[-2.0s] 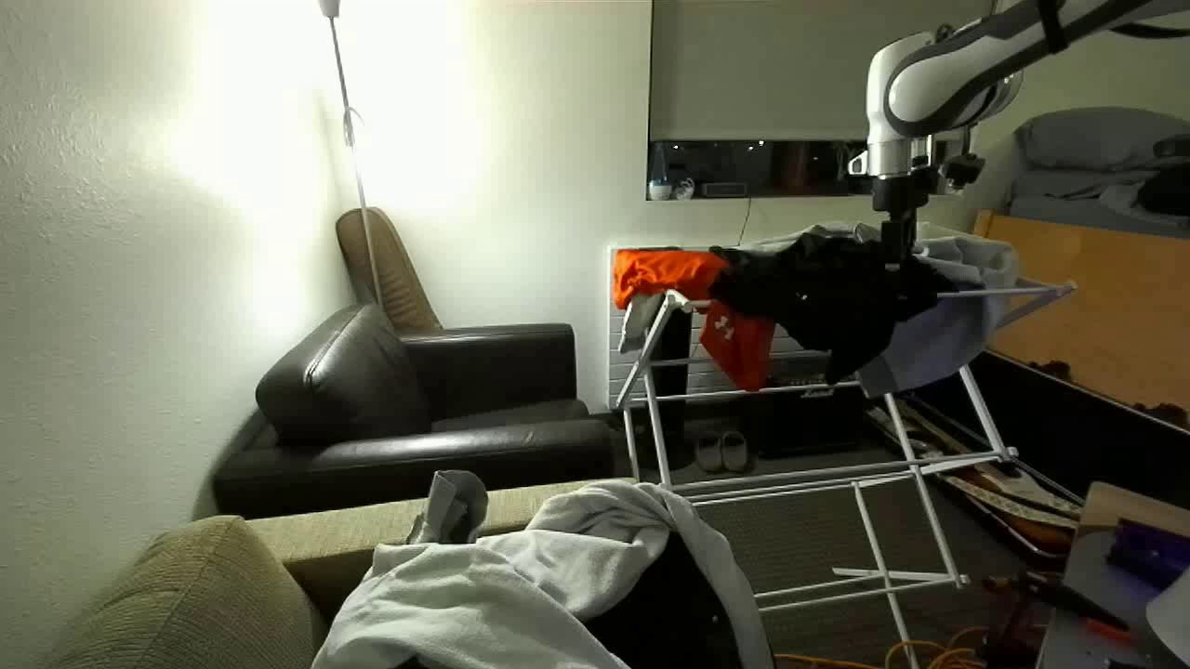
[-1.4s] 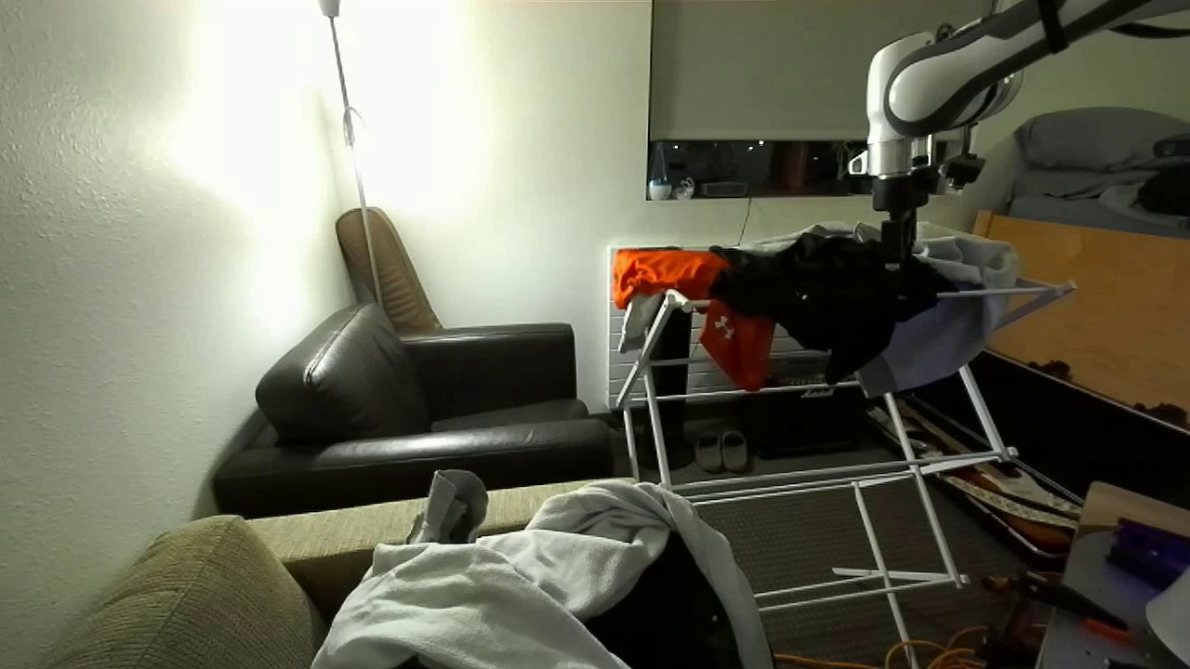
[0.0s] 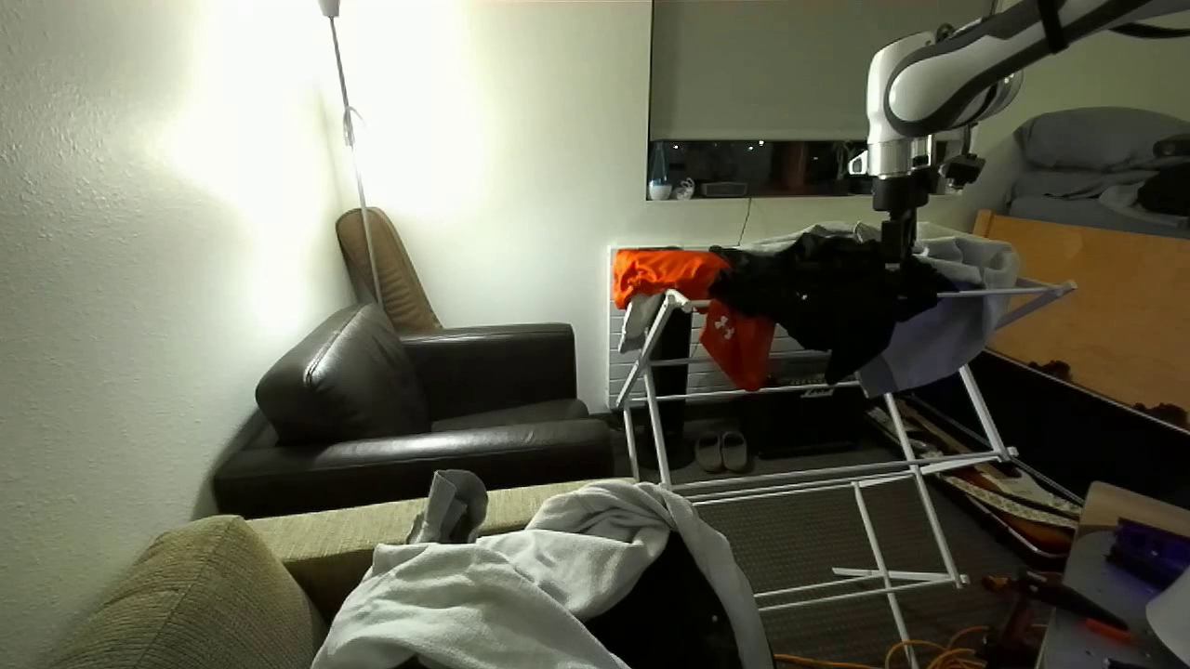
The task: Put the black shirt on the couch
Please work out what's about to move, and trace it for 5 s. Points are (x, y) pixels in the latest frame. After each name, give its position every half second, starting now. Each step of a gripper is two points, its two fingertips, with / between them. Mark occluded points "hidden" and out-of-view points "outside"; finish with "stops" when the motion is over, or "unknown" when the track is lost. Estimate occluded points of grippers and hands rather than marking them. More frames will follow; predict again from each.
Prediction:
gripper: (904, 271)/(894, 285) (904, 271)/(894, 285) (904, 271)/(894, 285) (904, 271)/(894, 285) (904, 271)/(894, 285) (896, 271)/(887, 286) (872, 273)/(865, 290) (849, 275)/(840, 293) (823, 284)/(813, 305) (805, 283)/(801, 305) (798, 272)/(804, 294)

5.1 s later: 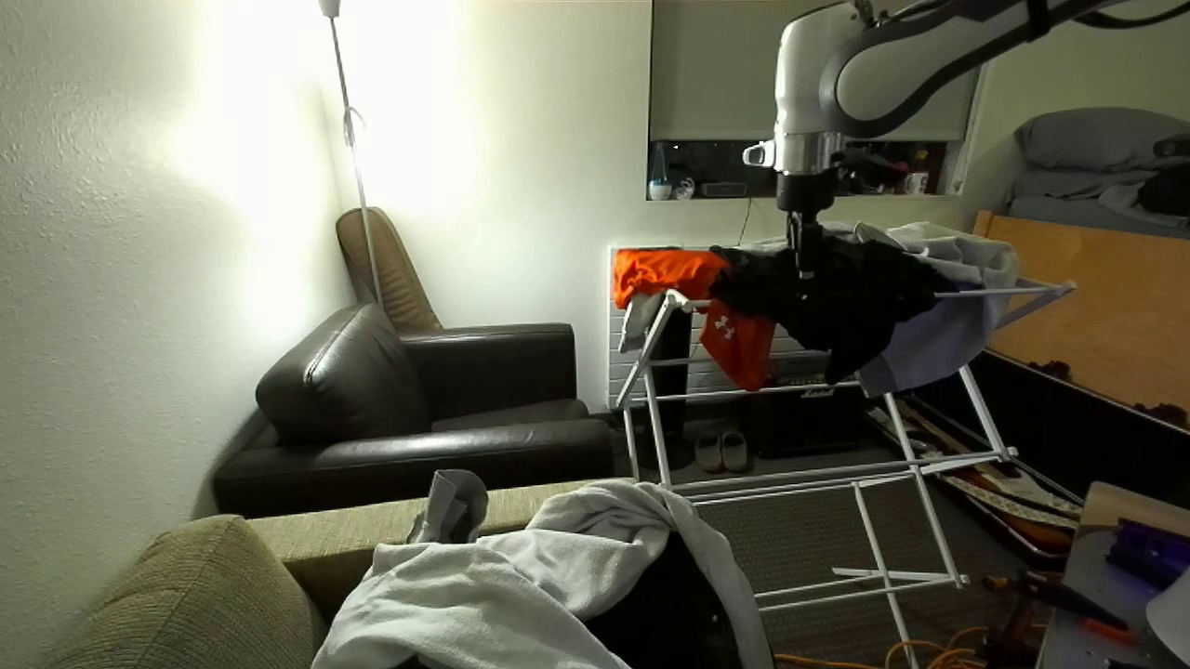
gripper: (796, 270)/(803, 292) (778, 245)/(790, 269) (783, 240)/(789, 262) (780, 246)/(783, 267) (769, 252)/(772, 273) (752, 252)/(755, 274) (755, 255)/(756, 276) (761, 263)/(760, 279) (765, 273)/(764, 279) (775, 275)/(775, 275) (784, 247)/(784, 247)

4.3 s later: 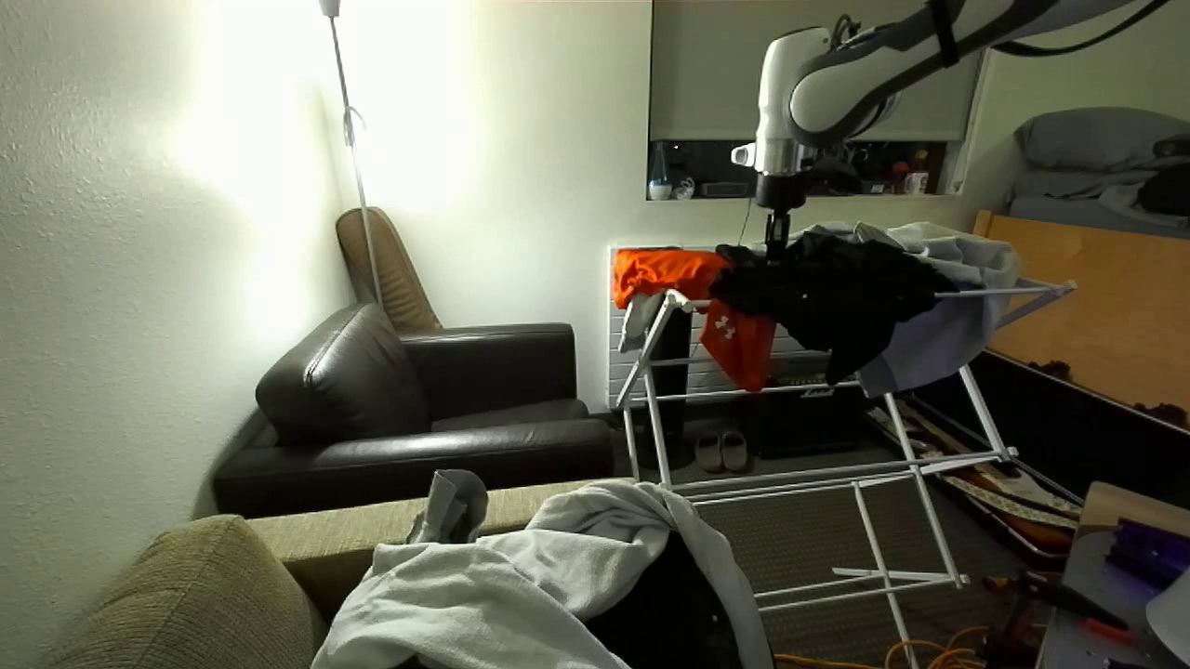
black shirt: (831, 297) (829, 295) (827, 292) (820, 291) (805, 292) (790, 296) (777, 303) (773, 305) (762, 321) (745, 345) (676, 446)
gripper: (771, 278)/(771, 278) (783, 256)/(783, 256) (781, 245)/(781, 245) (763, 253)/(763, 254) (745, 262)/(745, 262) (724, 263)/(724, 264) (702, 271)/(702, 271) (702, 269)/(702, 269) (694, 277)/(694, 277) (637, 288)/(637, 288) (579, 285)/(580, 285)

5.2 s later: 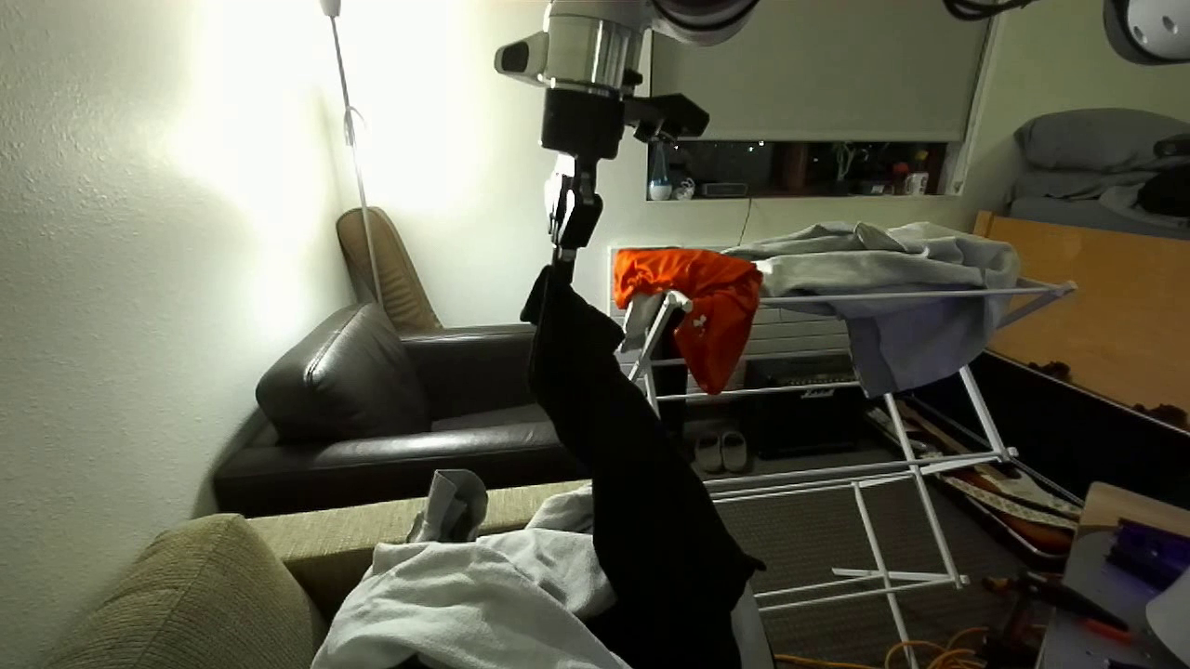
black shirt: (643, 494) (617, 494) (591, 494) (567, 508) (565, 525) (569, 535) (569, 535) (586, 598) stops
gripper: (561, 282)/(561, 282) (521, 283)/(521, 283) (475, 279)/(475, 279) (433, 311)/(434, 311) (443, 358)/(444, 358) (470, 377)/(470, 377) (470, 378)/(470, 378) (469, 354)/(492, 362) (498, 262)/(531, 272) (541, 274)/(592, 276) (601, 317)/(670, 316)

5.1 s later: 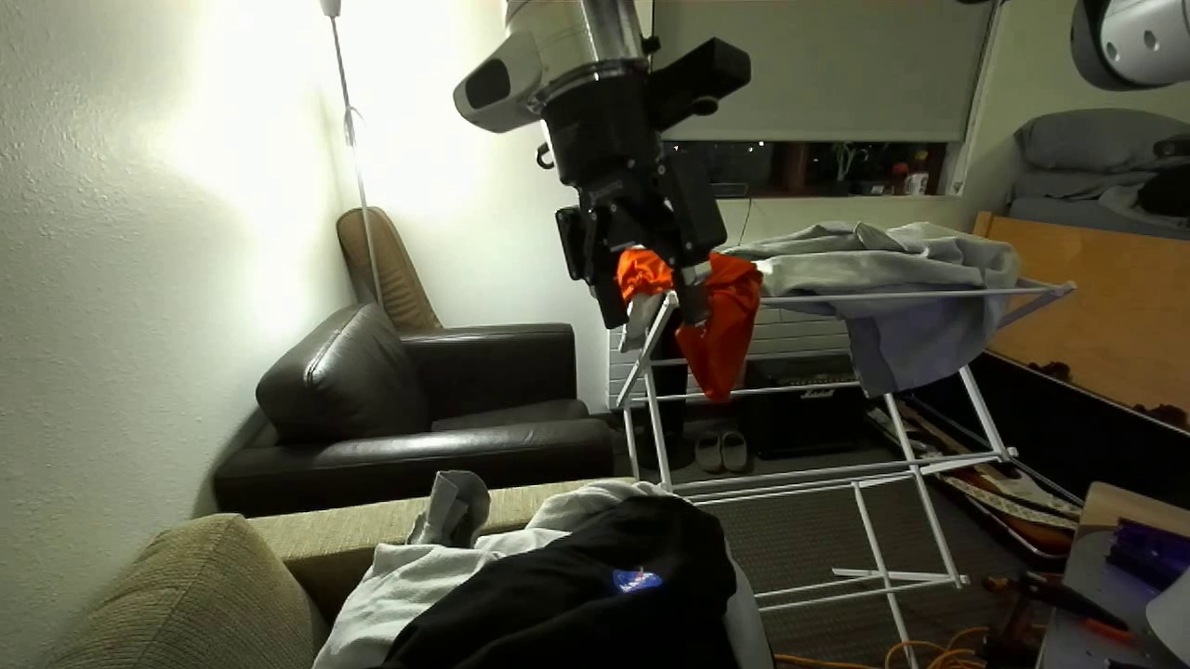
gripper: (621, 325)/(694, 322) (684, 336)/(772, 332) (713, 318)/(792, 325) (761, 303)/(825, 322) (819, 293)/(877, 321) (844, 284)/(885, 315) (835, 276)/(850, 304) (833, 270)/(832, 292) (852, 261)/(840, 281) (871, 255)/(853, 272) (871, 256)/(853, 273)

